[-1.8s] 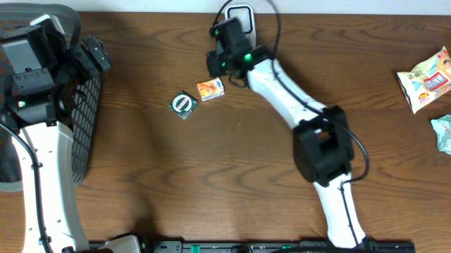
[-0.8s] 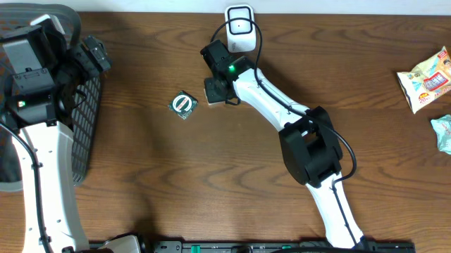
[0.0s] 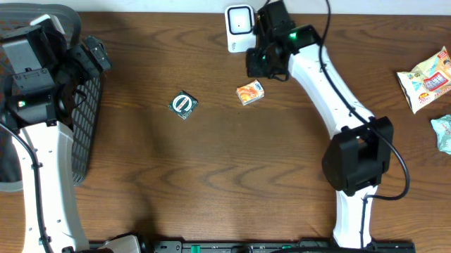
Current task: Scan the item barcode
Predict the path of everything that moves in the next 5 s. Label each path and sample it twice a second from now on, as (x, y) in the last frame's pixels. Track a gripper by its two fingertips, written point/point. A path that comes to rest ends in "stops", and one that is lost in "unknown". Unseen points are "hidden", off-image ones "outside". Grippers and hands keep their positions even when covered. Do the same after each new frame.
small orange packet: (250, 92) hidden (250, 92) (254, 92) (255, 92) (255, 92) (255, 93) (253, 96) (250, 102) (251, 105) (249, 106)
right gripper: (250, 73)/(276, 74) (225, 105)/(252, 100) (232, 99)/(256, 95) (251, 106)/(271, 104) (255, 84)/(271, 85) (252, 86)/(266, 87) (252, 89)/(265, 90) (251, 93)/(260, 93) (249, 99)/(255, 99) (250, 104)/(254, 104) (250, 105)/(254, 105)

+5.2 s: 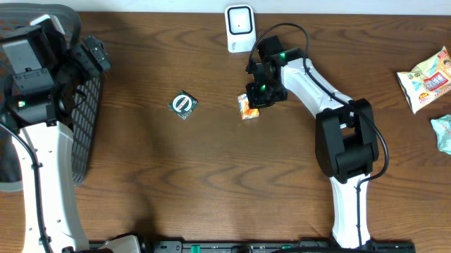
small orange packet: (248, 106) (246, 86) (265, 72) (284, 70) (280, 71) (266, 57) (254, 53) (255, 53) (254, 54) stops
right gripper: (250, 105)/(254, 105) (249, 87)/(251, 88) (266, 72)/(268, 74) (284, 71)/(286, 73) (280, 73)/(282, 74) (267, 58)/(269, 59) (254, 54)/(256, 55) (256, 54)/(258, 55) (254, 55)/(256, 56) stops

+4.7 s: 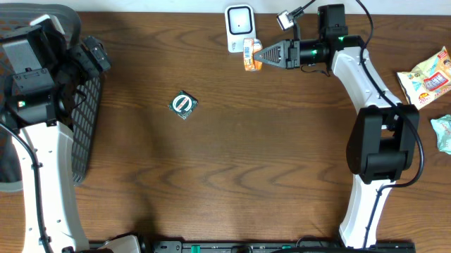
small orange packet: (252, 55) (252, 55) (251, 56) (250, 56) (249, 58) (256, 69) (273, 91) hidden hidden hidden hidden
right gripper: (253, 56)/(254, 57) (252, 56)/(254, 57) (252, 56)/(253, 58) (251, 57)/(253, 59) (249, 58)/(251, 60) (256, 70)/(258, 71) (268, 89)/(272, 88) (254, 76)/(259, 74) (245, 72)/(249, 70) (240, 74)/(244, 72) (238, 71)/(242, 70)

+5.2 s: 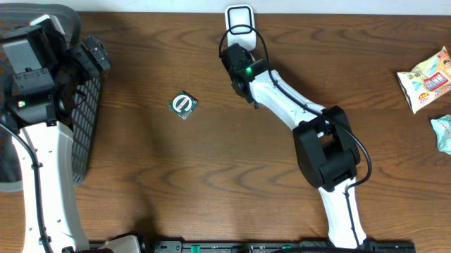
small orange packet: hidden hidden hidden hidden (239, 16) (236, 17) hidden hidden (426, 79) (439, 97) (431, 109)
right gripper: (237, 70)/(241, 69) (235, 43)/(239, 42) (233, 18)/(236, 17) (236, 13)/(239, 13) (239, 17)/(242, 17) (244, 17)/(248, 16) (274, 10)/(278, 9) (350, 35)/(354, 34) (424, 75)/(428, 74) (433, 79)/(439, 75) (409, 59)/(424, 47)

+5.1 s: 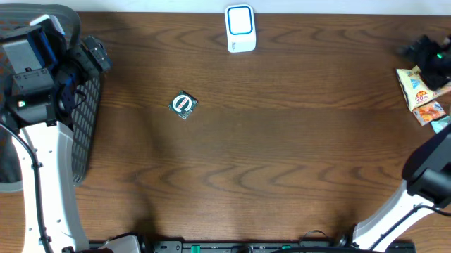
dark green box with white circle: (183, 105) (183, 105) (183, 105) (183, 105) (183, 105) (182, 105) (182, 105) (194, 103) (219, 112) (245, 120) (267, 128)
right gripper: (403, 53)/(420, 39) (286, 56)/(300, 57) (195, 78)/(208, 91) (179, 98)/(194, 109) (176, 106)/(191, 118) (174, 112)/(191, 124) (176, 110)/(194, 124) (187, 109)/(204, 122) (208, 114)/(227, 118) (229, 120)/(251, 114) (247, 124)/(272, 111)

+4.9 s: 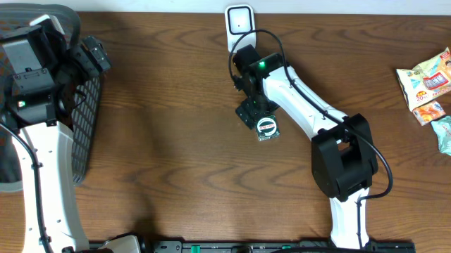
dark green box with white circle: (267, 128) (267, 128) (267, 128) (265, 128) (256, 124) (247, 100) (245, 81) (243, 63) (245, 49) (254, 42) (259, 38)
right gripper: (247, 124)/(272, 110) (245, 124)/(276, 113) (247, 126)/(280, 118) (251, 133)/(279, 127) (246, 124)/(267, 125) (241, 91)/(252, 110) (240, 70)/(249, 92) (239, 48)/(247, 74) (242, 33)/(248, 61) (251, 27)/(254, 55) (256, 24)/(258, 51)

